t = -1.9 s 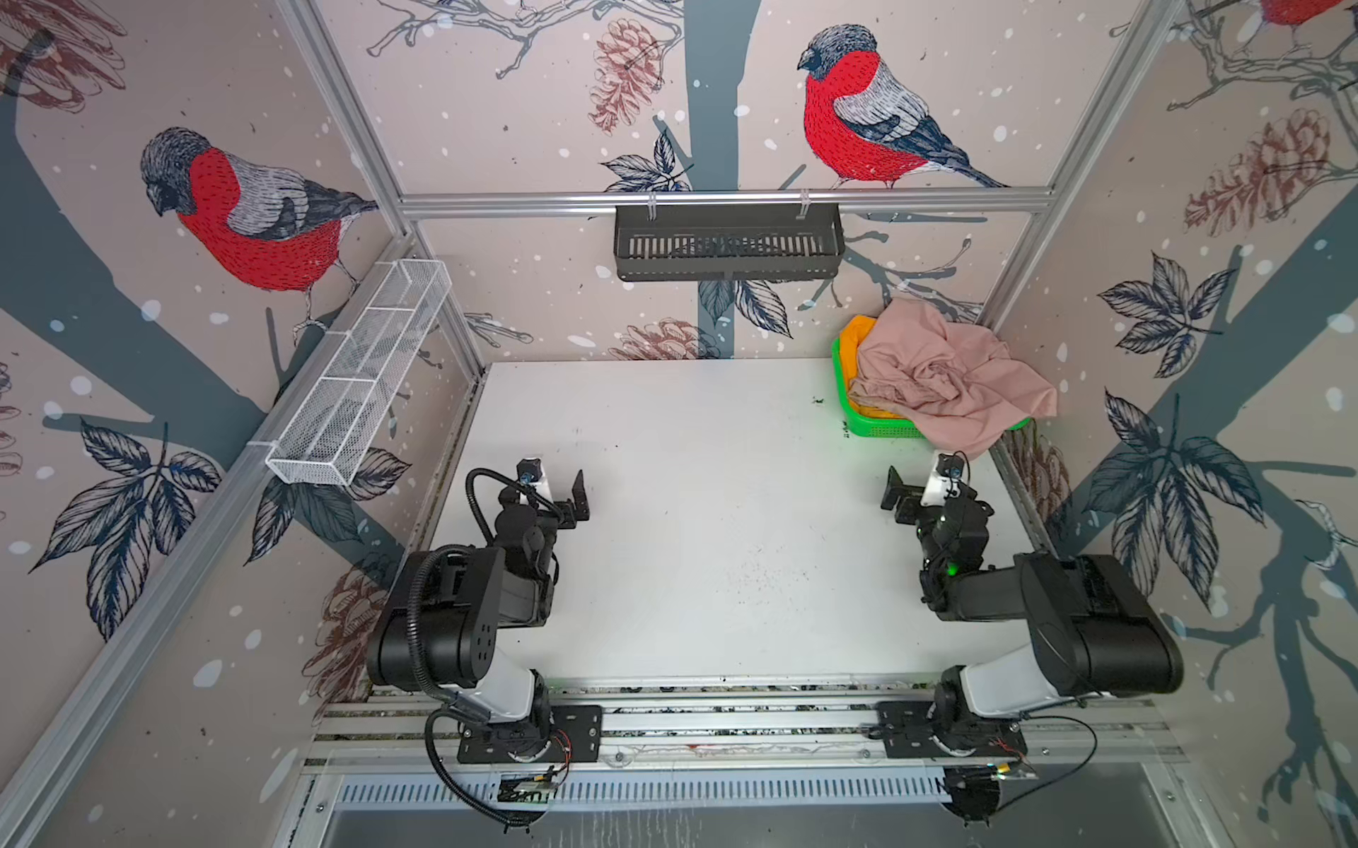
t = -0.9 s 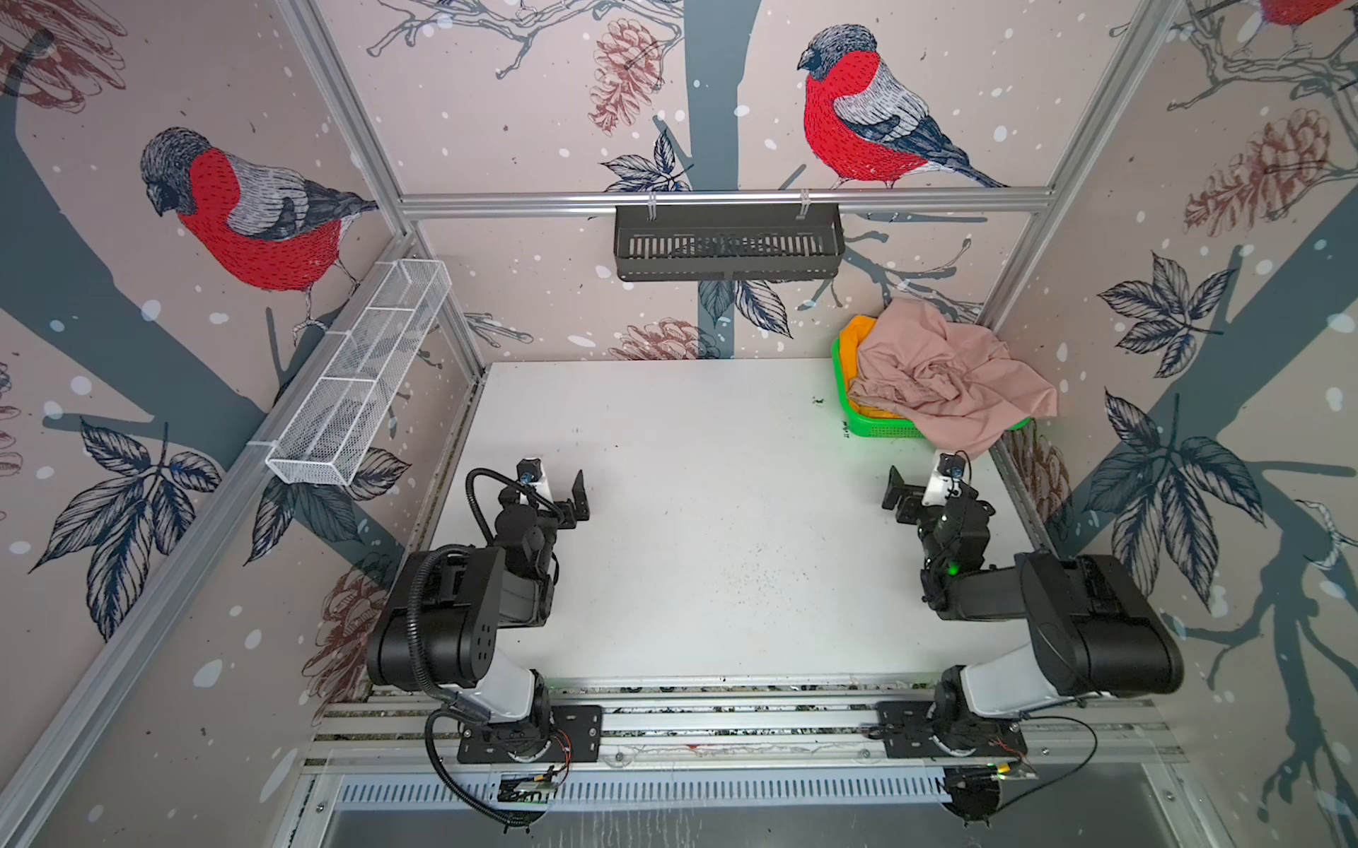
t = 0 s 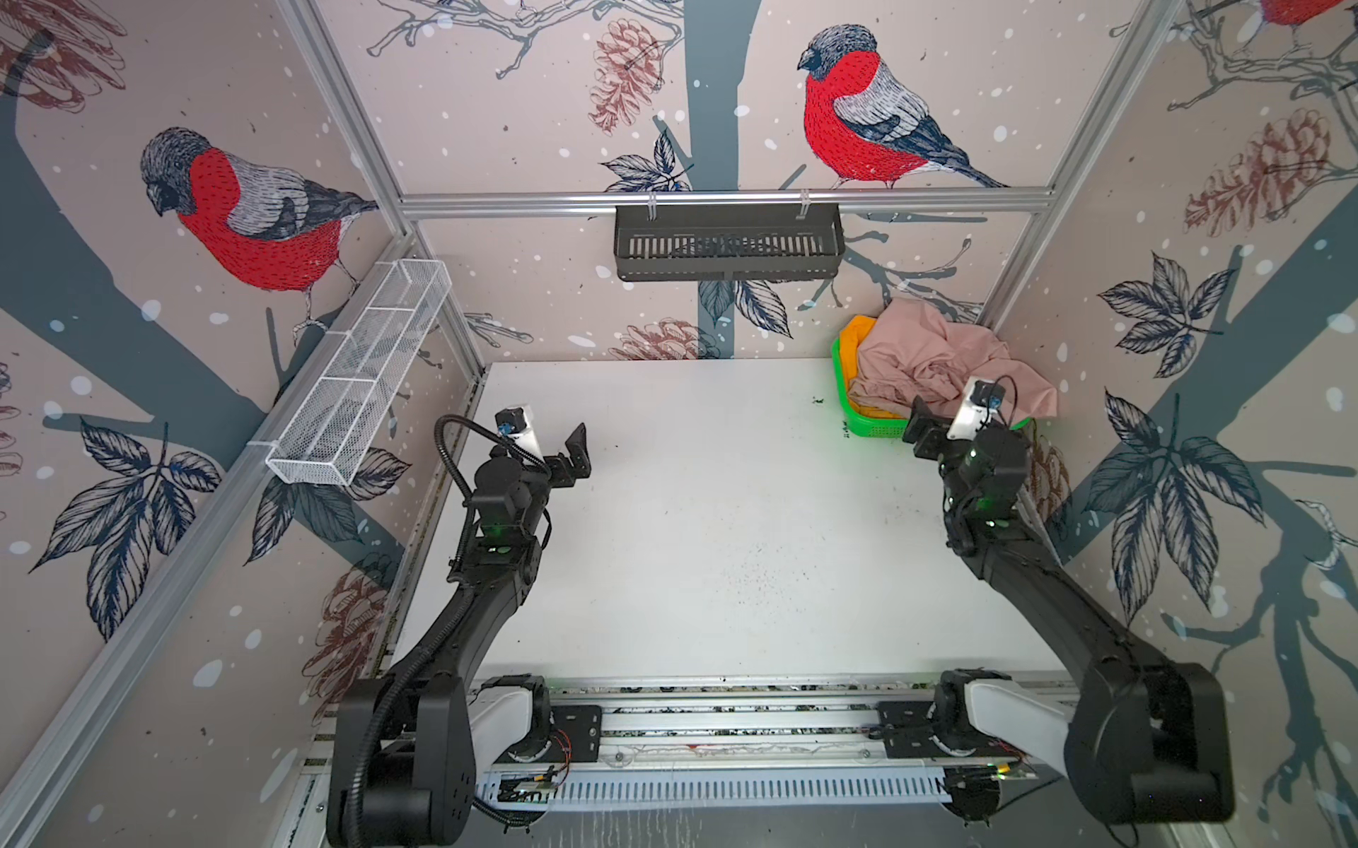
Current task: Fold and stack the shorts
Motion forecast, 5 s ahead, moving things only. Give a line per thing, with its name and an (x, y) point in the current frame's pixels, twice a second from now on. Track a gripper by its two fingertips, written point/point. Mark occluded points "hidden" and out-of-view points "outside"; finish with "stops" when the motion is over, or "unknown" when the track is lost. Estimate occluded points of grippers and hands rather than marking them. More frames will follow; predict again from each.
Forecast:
pink shorts: (946, 375) (946, 375) (946, 375) (946, 379) (936, 373) (871, 370) (755, 437) (712, 467) (714, 468) (709, 466) (730, 465)
robot's left gripper: (531, 430)/(583, 427) (559, 436)/(606, 431) (567, 443)/(612, 439) (562, 446)/(609, 441) (574, 451)/(618, 447) (580, 450)/(623, 449) (576, 452)/(620, 449) (581, 454)/(624, 451) (579, 455)/(623, 450) (606, 453)/(649, 448) (626, 447)/(668, 457)
robot's right gripper: (916, 400)/(965, 408) (887, 358)/(931, 361) (892, 361)/(926, 364) (910, 349)/(910, 349) (903, 311)/(903, 311) (871, 238)/(871, 238) (758, 268)/(758, 268) (714, 334)/(714, 334) (678, 370)/(697, 357) (709, 517)/(737, 504) (805, 489)/(805, 489)

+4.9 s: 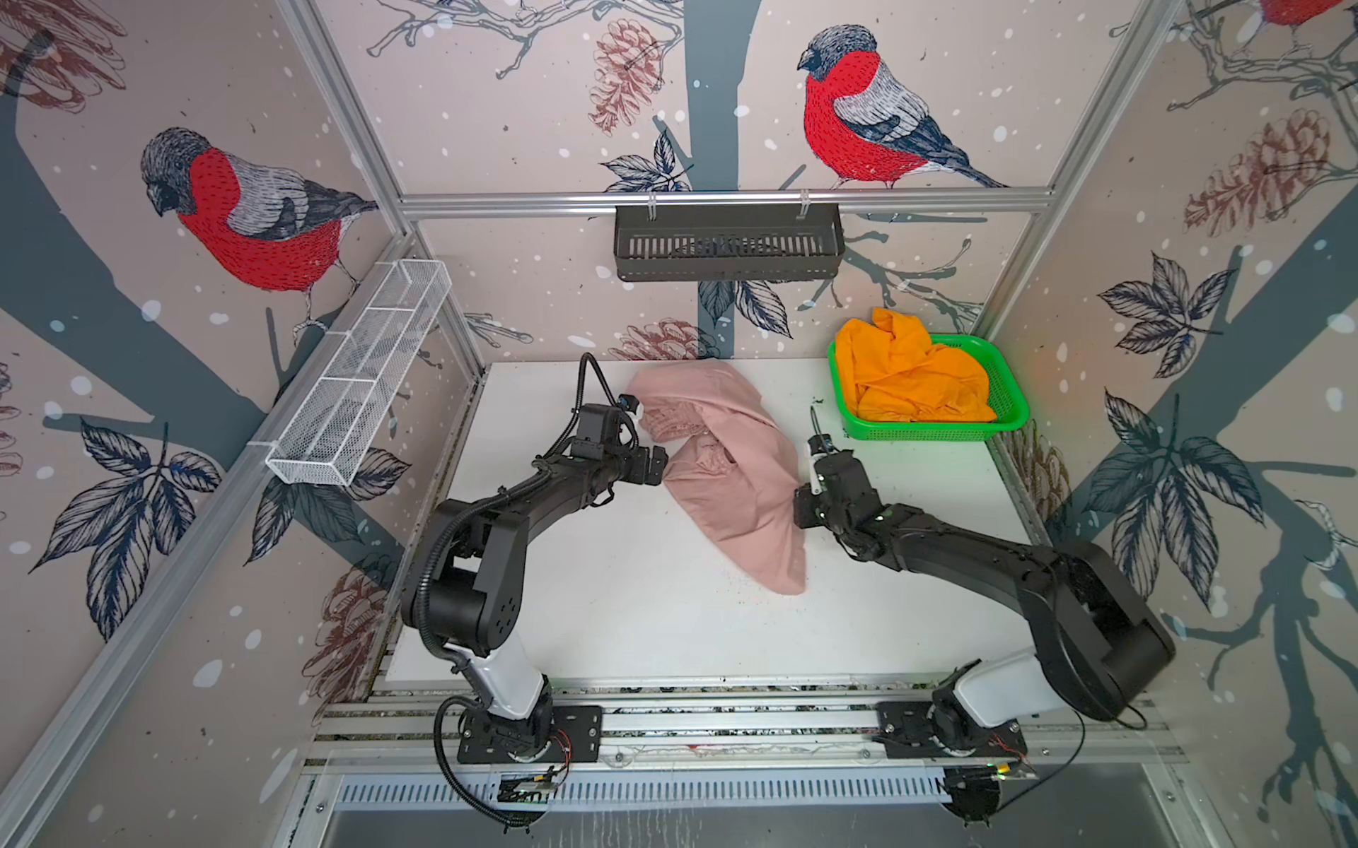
pink shorts: (728, 464) (741, 466) (744, 466) (751, 467) (765, 488) (765, 490) (760, 490) (734, 446) (686, 443) (707, 493) (713, 502)
robot's left gripper: (624, 450)/(667, 458) (652, 439)/(684, 452) (657, 435)/(666, 438) (659, 423)/(660, 423) (667, 431)/(669, 432) (662, 430)/(663, 431) (659, 431)/(661, 431) (618, 394)/(620, 395) (571, 363)/(574, 364) (557, 377)/(560, 378) (608, 372)/(610, 372)
robot's right gripper: (797, 491)/(797, 491) (794, 489)/(794, 489) (796, 490)/(796, 490) (809, 466)/(809, 466) (784, 438)/(803, 433) (754, 541)/(776, 526) (725, 520)/(732, 514) (764, 428)/(766, 427) (825, 367)/(827, 366) (833, 392)/(834, 390) (799, 385)/(801, 384)

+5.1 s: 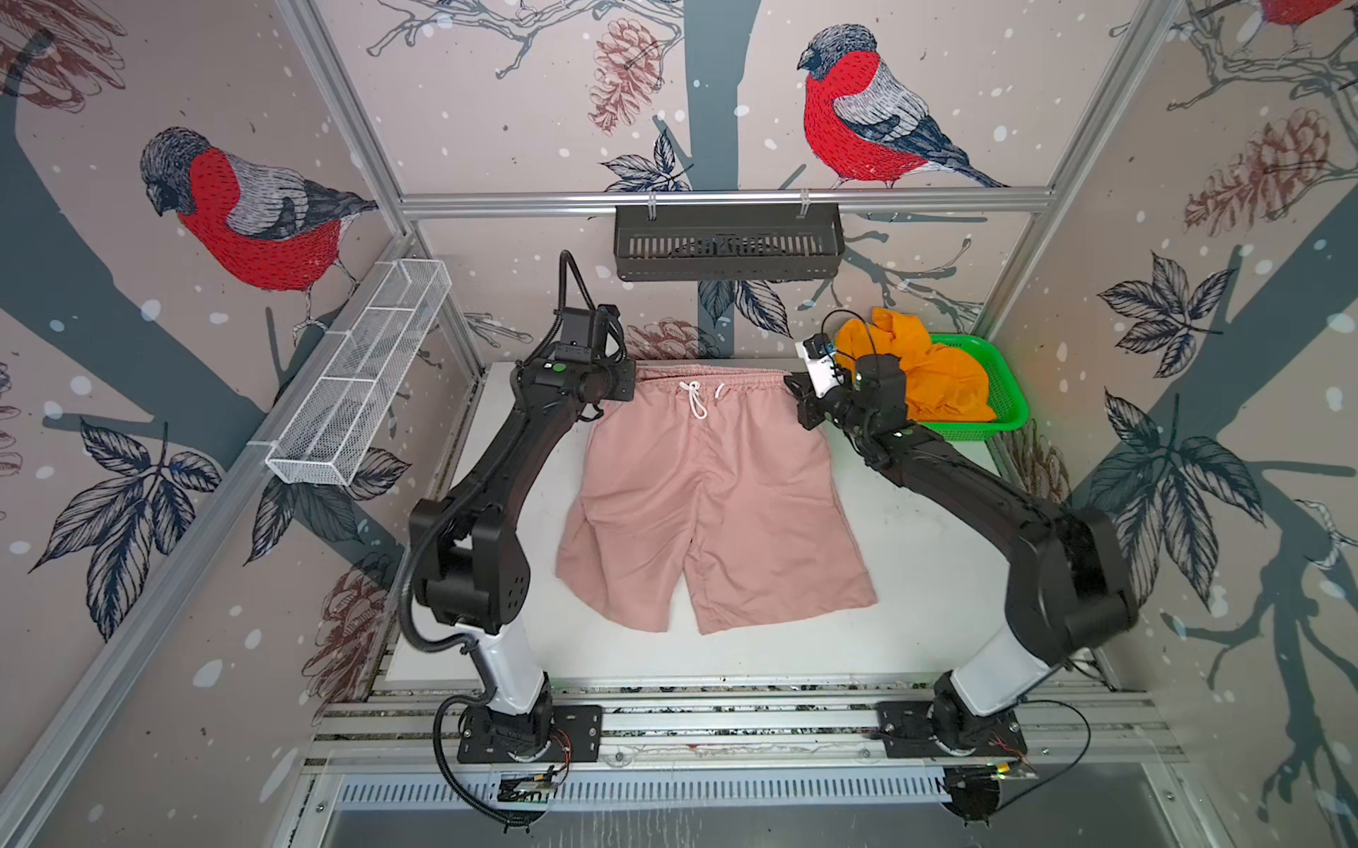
robot's left gripper: (619, 375)/(621, 375) (595, 351)/(641, 356) (570, 454)/(617, 448) (556, 543)/(583, 532) (563, 566)/(580, 557) (585, 536)/(586, 535) (588, 567)/(589, 566) (532, 579)/(579, 546) (561, 449)/(602, 430) (660, 390)/(696, 396) (670, 411)/(705, 419)
robot's right gripper: (788, 379)/(789, 379) (751, 358)/(769, 349) (747, 432)/(770, 421) (694, 599)/(711, 577) (666, 596)/(678, 583) (674, 587)/(674, 587) (686, 602)/(693, 596) (700, 542)/(718, 527) (740, 492)/(763, 482) (777, 543)/(804, 538) (777, 558)/(804, 552)

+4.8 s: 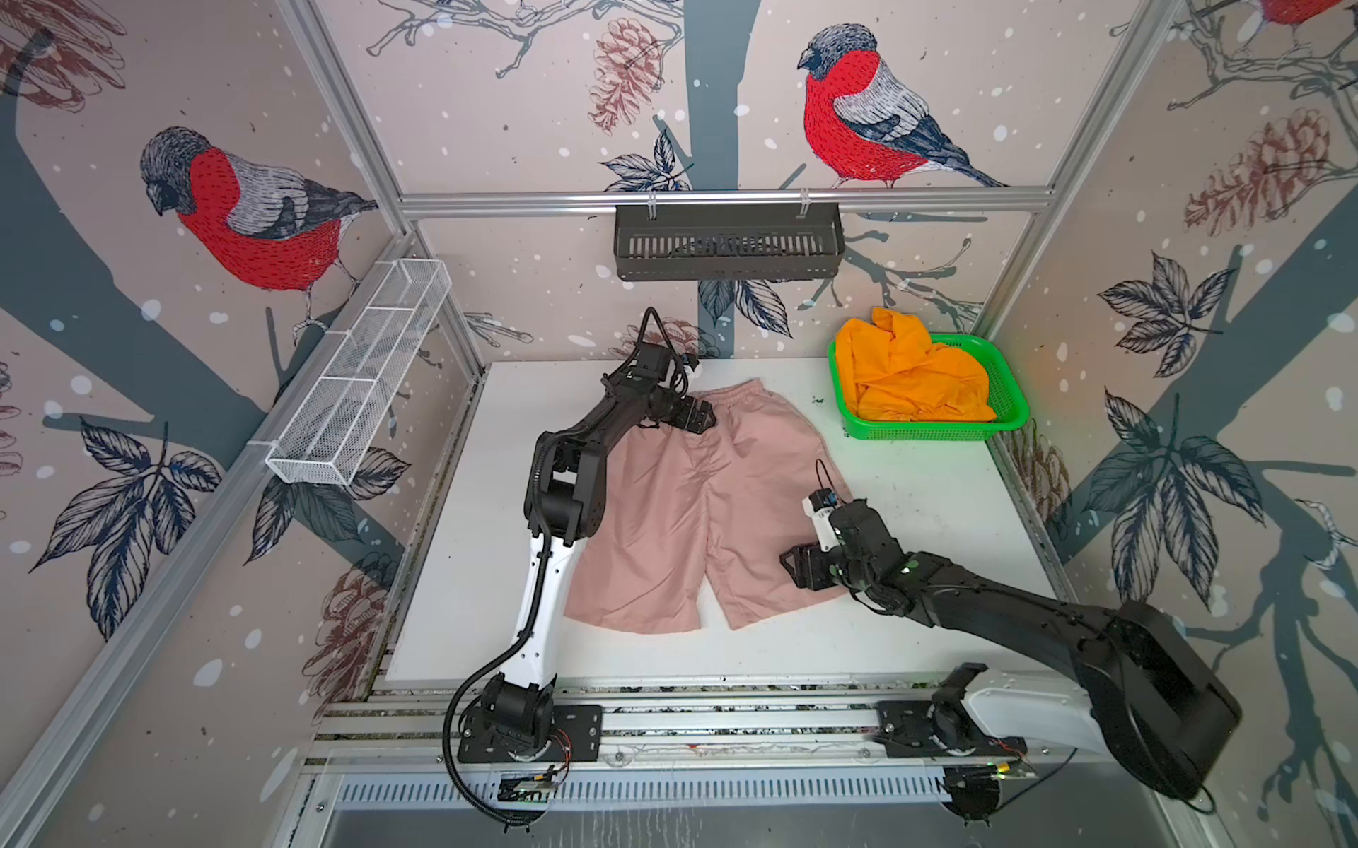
pink shorts: (709, 511) (685, 499) (666, 490) (665, 478) (670, 474) (673, 473) (673, 473) (689, 478) stops
robot's left gripper: (682, 410)/(715, 421) (619, 410)/(657, 407) (586, 412)/(625, 405) (560, 432)/(600, 419) (553, 457)/(593, 437) (552, 432)/(591, 414) (546, 447)/(586, 428) (554, 452)/(594, 433) (575, 474)/(613, 454) (543, 465)/(585, 445) (556, 477)/(562, 474)
robot's right gripper: (780, 557)/(807, 551) (729, 550)/(757, 536) (686, 577)/(705, 562) (727, 541)/(727, 541) (760, 516)/(784, 506) (684, 627)/(707, 611) (667, 613)/(681, 605) (727, 626)/(727, 626) (764, 613)/(786, 610) (744, 605)/(748, 605) (740, 610)/(740, 610)

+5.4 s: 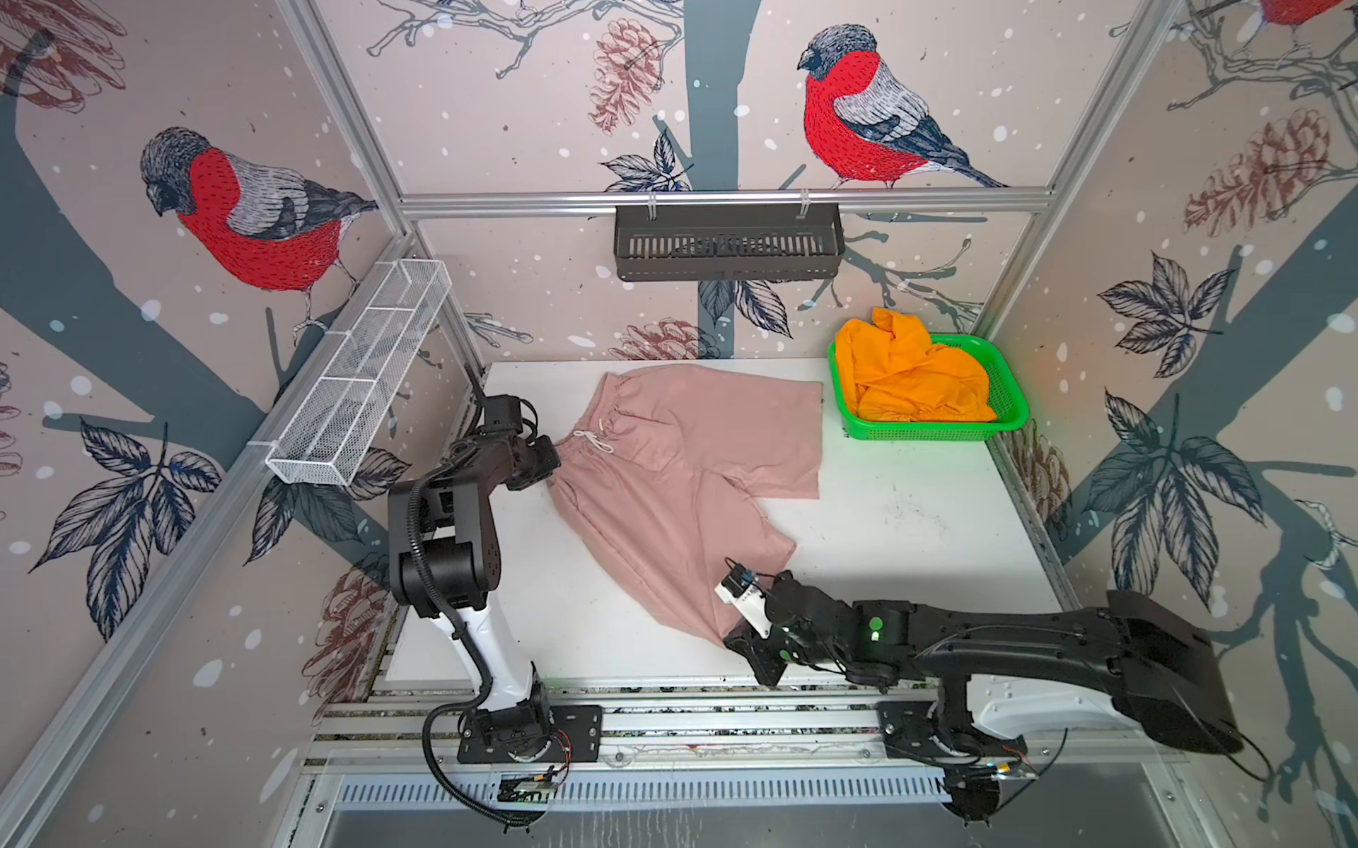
pink shorts: (694, 485) (689, 489) (688, 487) (687, 485) (692, 482) (697, 479) (701, 476) (713, 470) stops
robot's left gripper: (548, 467)/(550, 466) (518, 463)/(558, 440) (569, 419)/(609, 408) (559, 451)/(601, 437) (598, 408)/(638, 404) (616, 420)/(653, 419) (583, 446)/(623, 438) (559, 457)/(602, 443) (551, 496)/(591, 472) (569, 511)/(603, 484) (574, 509)/(606, 483)
robot's right gripper: (724, 644)/(725, 643) (762, 582)/(785, 570) (783, 548)/(806, 547) (793, 511)/(793, 511) (792, 501)/(819, 497) (751, 619)/(775, 611) (739, 602)/(739, 602) (809, 567)/(811, 567) (855, 524)/(877, 537) (802, 588)/(823, 607) (814, 567)/(828, 583)

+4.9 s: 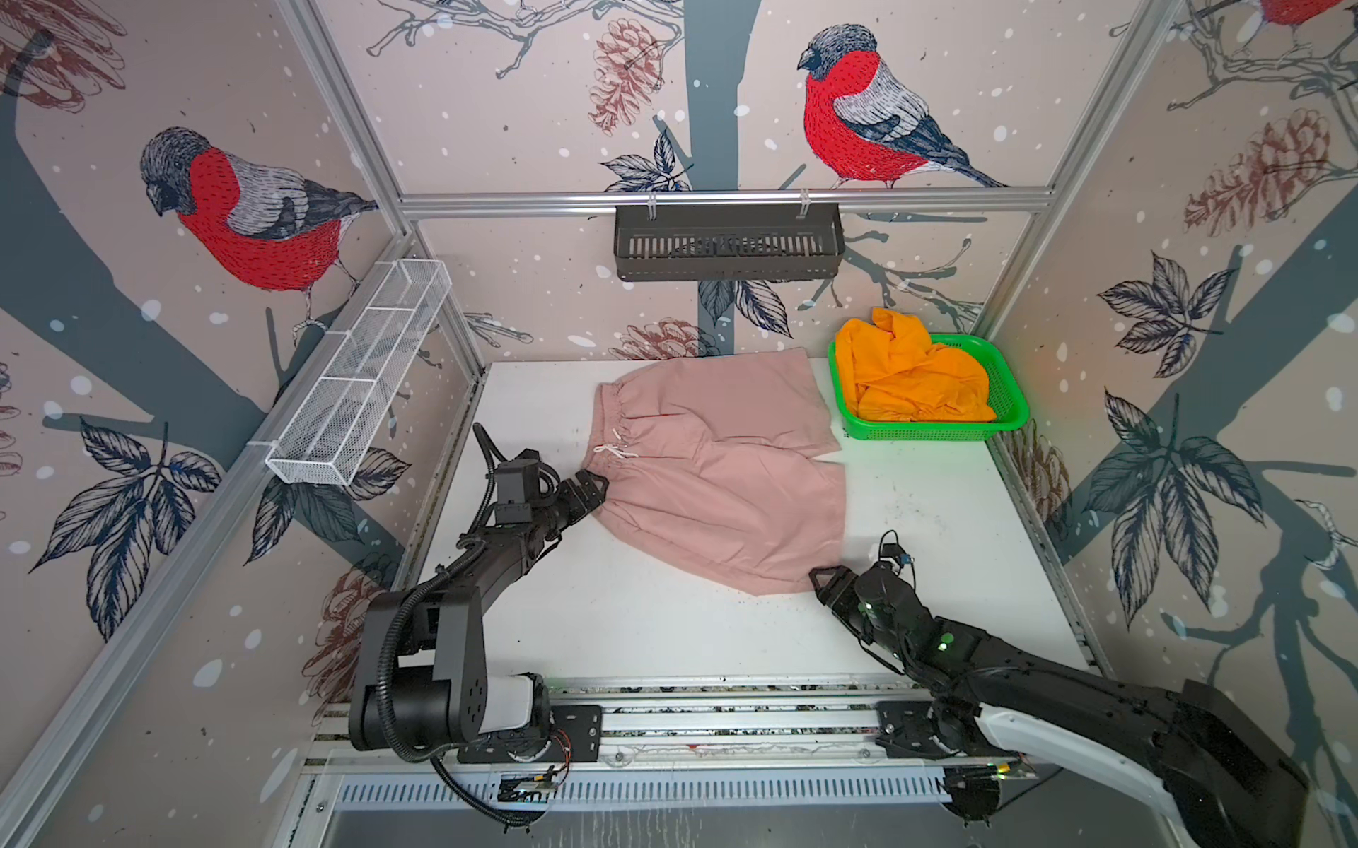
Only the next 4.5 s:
pink shorts: (719, 466) (719, 466) (719, 466) (719, 462) (717, 469) (713, 479) (710, 490) stops
robot's left gripper: (573, 507)/(606, 482) (568, 514)/(604, 490) (570, 506)/(595, 491) (580, 501)/(582, 500) (573, 511)/(575, 510) (578, 529)/(580, 528) (581, 538)/(583, 537) (579, 538)/(581, 537) (578, 536)/(580, 535) (572, 515)/(574, 514)
robot's right gripper: (810, 572)/(827, 591) (822, 566)/(822, 566) (823, 563)/(823, 563) (836, 537)/(836, 537) (870, 528)/(870, 528) (846, 545)/(856, 547) (824, 558)/(853, 565) (824, 610)/(847, 628) (840, 601)/(840, 601) (845, 577)/(861, 586)

